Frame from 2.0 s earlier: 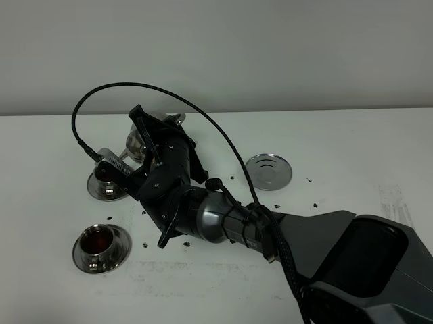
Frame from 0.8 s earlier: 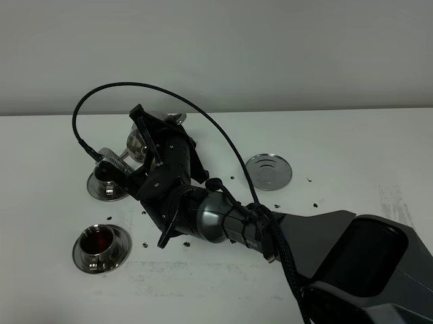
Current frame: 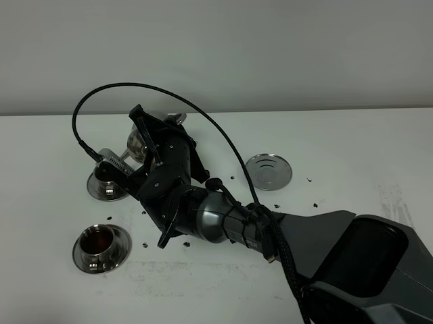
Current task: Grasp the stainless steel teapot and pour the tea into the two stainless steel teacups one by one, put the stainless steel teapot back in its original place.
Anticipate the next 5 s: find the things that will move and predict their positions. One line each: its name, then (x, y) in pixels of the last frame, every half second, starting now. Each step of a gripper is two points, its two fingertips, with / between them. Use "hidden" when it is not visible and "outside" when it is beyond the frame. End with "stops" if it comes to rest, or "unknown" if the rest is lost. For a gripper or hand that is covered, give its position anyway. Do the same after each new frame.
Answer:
stainless steel teapot: (152, 138) (155, 141) (157, 141) (158, 151) (158, 165) (151, 178) (153, 183) (155, 180) (185, 151) (223, 129) (245, 125)
black robot gripper: (168, 124)/(173, 124) (172, 128)/(177, 128) (176, 131)/(181, 130) (179, 150)/(183, 148) (179, 173)/(183, 169) (173, 190)/(178, 185) (176, 194)/(180, 189) (178, 192)/(182, 187) (207, 165)/(211, 160) (243, 145)/(248, 141) (262, 144)/(268, 139)

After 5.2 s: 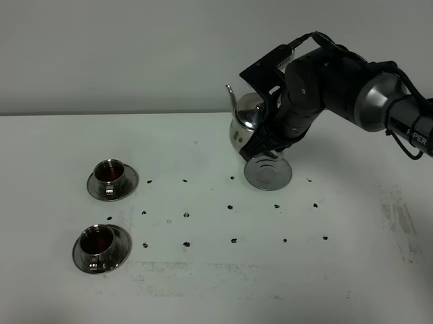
stainless steel teapot: (252, 125) (267, 141) (267, 150) (267, 158) stops
black robot gripper: (269, 144)/(274, 140) (281, 161)/(286, 157) (281, 169)/(286, 165) (281, 176)/(286, 172) (280, 175)/(289, 170) (278, 169)/(298, 159) (296, 132)/(316, 125) (342, 115)/(362, 109) outside outside outside

